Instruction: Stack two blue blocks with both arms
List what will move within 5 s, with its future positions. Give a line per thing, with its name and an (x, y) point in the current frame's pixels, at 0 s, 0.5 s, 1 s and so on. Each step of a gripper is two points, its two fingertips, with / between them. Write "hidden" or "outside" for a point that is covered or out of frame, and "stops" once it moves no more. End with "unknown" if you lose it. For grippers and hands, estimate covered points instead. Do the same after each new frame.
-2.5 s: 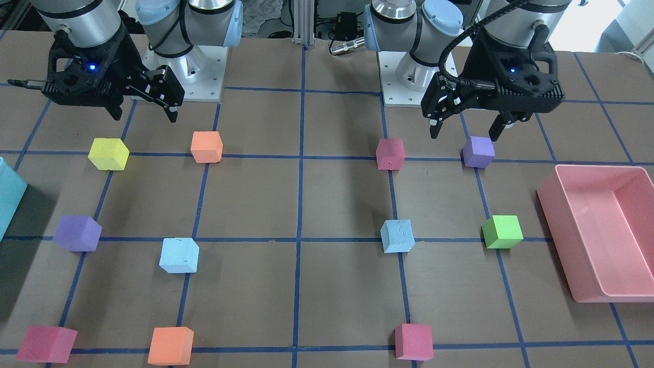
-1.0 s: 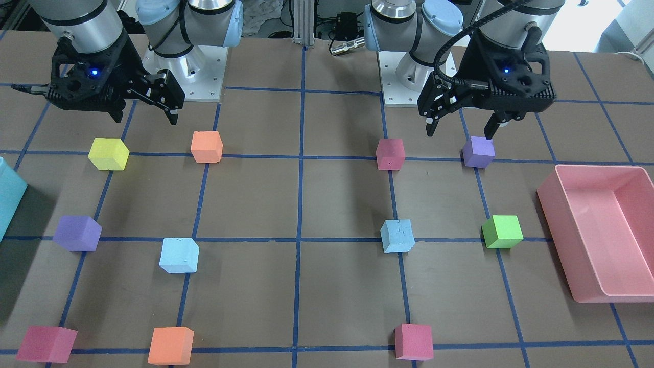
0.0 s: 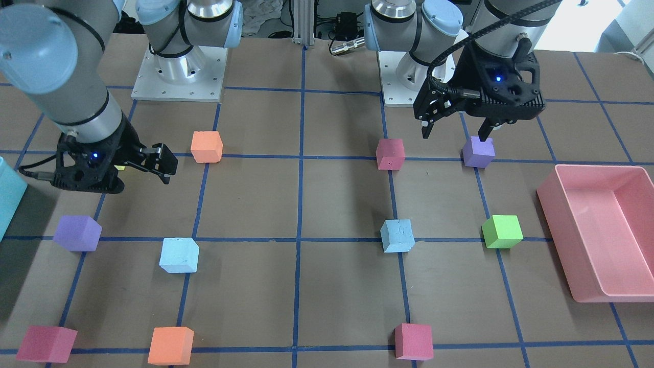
light blue block: (179, 256) (179, 256) (179, 256) (179, 256) (179, 256) (196, 256) (228, 256) (263, 257) (288, 257) (291, 257) (294, 256)
light blue block: (398, 236) (398, 236) (398, 236) (398, 236) (398, 236) (398, 236) (399, 239) (401, 244) (402, 247) stops
robot's left gripper: (478, 139)/(426, 136) (451, 185)/(406, 181) (432, 223)/(392, 220) (422, 230)/(385, 228) (414, 232)/(379, 230) (414, 236)/(379, 233) (408, 237)/(383, 236) (409, 243)/(389, 241) (414, 248)/(393, 246) (419, 252)/(397, 250) (414, 253)/(392, 253)
robot's right gripper: (166, 179)/(117, 175) (177, 231)/(134, 228) (188, 242)/(146, 241) (195, 245)/(156, 248) (193, 252)/(166, 253) (201, 251)/(177, 251) (260, 247)/(236, 245) (290, 252)/(267, 251) (300, 253)/(278, 252) (304, 252)/(282, 251) (308, 250)/(286, 249)

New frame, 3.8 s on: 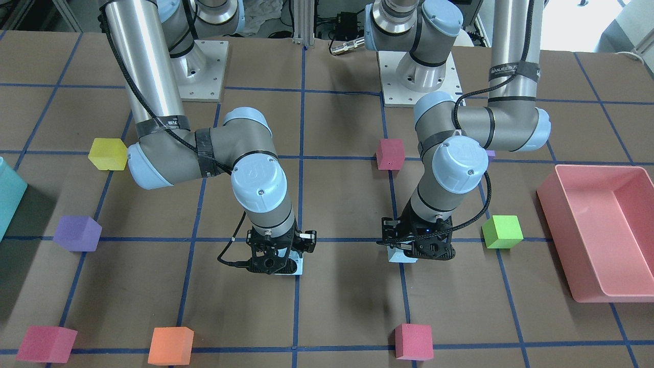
light blue block: (402, 246) (402, 249) (402, 251) (403, 253) (365, 254) (327, 254) (298, 255) hidden hidden hidden (294, 244)
robot's left gripper: (412, 246)/(392, 245) (417, 251)/(395, 249) (417, 253)/(394, 252) (412, 252)/(390, 252) (407, 251)/(384, 250) (366, 257)/(343, 258) (323, 251)/(300, 251) (307, 246)/(285, 246) (306, 251)/(283, 251) (316, 246)/(275, 246) (343, 233)/(298, 231)
robot's right gripper: (299, 253)/(276, 253) (302, 252)/(280, 251) (307, 250)/(285, 249) (314, 251)/(280, 250) (302, 254)/(260, 252) (223, 233)/(175, 229) (191, 168)/(141, 163) (192, 152)/(143, 149) (191, 152)/(141, 148) (185, 150)/(135, 145) (180, 133)/(128, 128)

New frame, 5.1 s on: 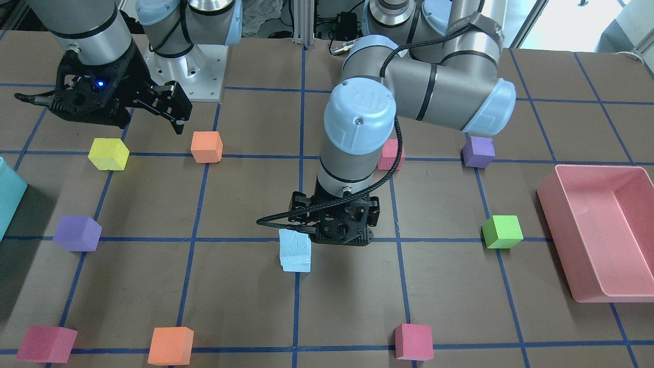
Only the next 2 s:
robot's left gripper: (351, 231)/(306, 229) (428, 189)/(378, 182) (446, 140)/(395, 133) (458, 139)/(408, 133) (478, 138)/(428, 135)

